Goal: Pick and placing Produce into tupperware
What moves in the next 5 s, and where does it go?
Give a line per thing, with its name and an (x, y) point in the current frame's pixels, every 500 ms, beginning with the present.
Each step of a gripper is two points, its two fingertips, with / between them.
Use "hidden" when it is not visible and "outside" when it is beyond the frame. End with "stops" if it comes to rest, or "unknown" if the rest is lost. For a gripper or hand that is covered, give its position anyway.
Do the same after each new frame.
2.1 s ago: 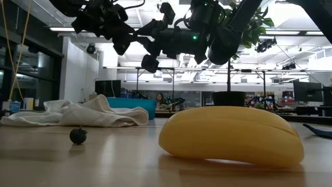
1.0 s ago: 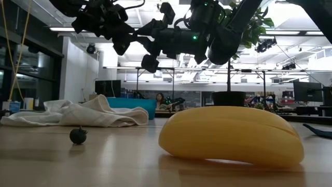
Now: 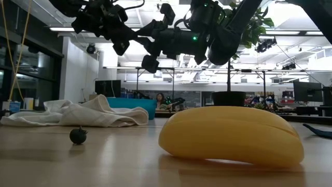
robot's left gripper: (136, 36)/(135, 34) (136, 37)/(135, 34) (136, 38)/(135, 35) (137, 41)/(136, 38) (138, 50)/(138, 48) (130, 67)/(131, 66) (130, 81)/(131, 81) (126, 88)/(128, 88) (123, 91)/(124, 90) (122, 91)/(125, 90) (133, 71)/(135, 67)
robot's right gripper: (135, 34)/(134, 38) (135, 34)/(134, 38) (136, 32)/(134, 39) (137, 32)/(134, 41) (137, 32)/(133, 42) (137, 32)/(134, 41) (141, 19)/(136, 29) (142, 13)/(137, 23) (141, 11)/(136, 22) (141, 10)/(136, 20) (145, 4)/(140, 15)

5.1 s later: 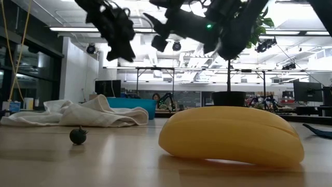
robot's left gripper: (133, 62)/(134, 59) (119, 21)/(119, 19) outside outside outside outside outside stops
robot's right gripper: (149, 3)/(144, 13) outside/(160, 12) (197, 28)/(196, 39) (207, 54)/(201, 60) (208, 91)/(199, 93) (209, 115)/(197, 113) (205, 116)/(193, 114) (206, 119)/(193, 117) (205, 124)/(194, 121) (205, 125)/(195, 123) (206, 129)/(197, 127)

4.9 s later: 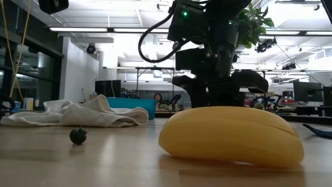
small yellow baby corn: hidden hidden hidden (162, 92) (141, 67) (123, 43) (115, 26) (110, 10) (114, 7) stops
robot's left gripper: outside outside outside outside outside outside (97, 12)/(100, 2) outside outside (114, 7)/outside (119, 10)/outside
robot's right gripper: (207, 129)/(197, 127) (205, 129)/(199, 127) (203, 128)/(199, 127) (174, 104)/(172, 104) (137, 67)/(138, 68) (121, 40)/(122, 42) (114, 27)/(116, 30) (108, 7)/(110, 10) (110, 3)/(112, 6) (114, 5)/(116, 8) (114, 5)/(116, 8)

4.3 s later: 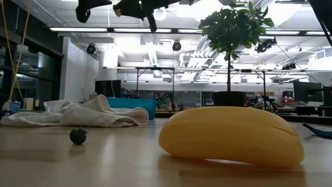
small yellow baby corn: (116, 9) (116, 8) (115, 7) (115, 6) (115, 6) (115, 7) (116, 9) (120, 23) (124, 42) (127, 65) (127, 84)
robot's left gripper: (113, 3)/outside (117, 11)/outside (120, 7)/outside (120, 5)/(119, 0) (120, 4)/(120, 1) (120, 4)/(120, 1) (120, 5)/(119, 3) (124, 18)/(124, 16) (126, 41)/(127, 40) (133, 63)/(134, 62) (132, 84)/(133, 84)
robot's right gripper: (114, 8)/(116, 11) (115, 5)/(116, 8) (114, 5)/(116, 8) (114, 4)/(115, 7) (115, 5)/(116, 8) (114, 5)/(116, 9) (117, 14)/(121, 23) (124, 31)/(129, 40) (128, 35)/(133, 44) (134, 41)/(139, 49) (141, 41)/(146, 48)

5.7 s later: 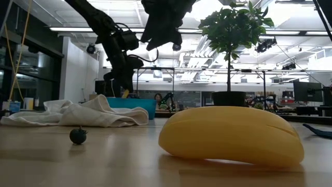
robot's left gripper: (131, 92)/(132, 92) (130, 92)/(133, 91) (134, 77)/(136, 75) (129, 26)/(130, 23) outside outside outside outside outside outside outside
robot's right gripper: (143, 42)/(148, 50) (144, 43)/(148, 50) (151, 38)/(155, 44) (175, 27)/(177, 33) (211, 12)/(212, 26) (220, 9)/(220, 26) (200, 7)/(206, 25) outside/(201, 16) outside/(232, 40) (228, 69)/(242, 93) (213, 87)/(227, 103)

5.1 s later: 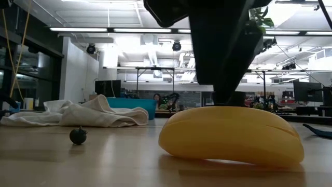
yellow toy banana bunch: (231, 137) (231, 137) (236, 135) (240, 132) (244, 129) (176, 86) (162, 53) (162, 22) (168, 3) (170, 16) (165, 30)
robot's left gripper: outside outside outside outside outside outside outside outside outside (121, 13)/(122, 9) (125, 25)/(126, 21)
robot's right gripper: (210, 85)/(224, 102) (206, 78)/(215, 100) (231, 136)/(234, 138) (223, 135)/(230, 130) (228, 133)/(232, 130) (170, 97)/(181, 101) (109, 5)/(122, 17) (135, 8)/(144, 16) outside (164, 15)/(168, 18) (158, 16)/(162, 22)

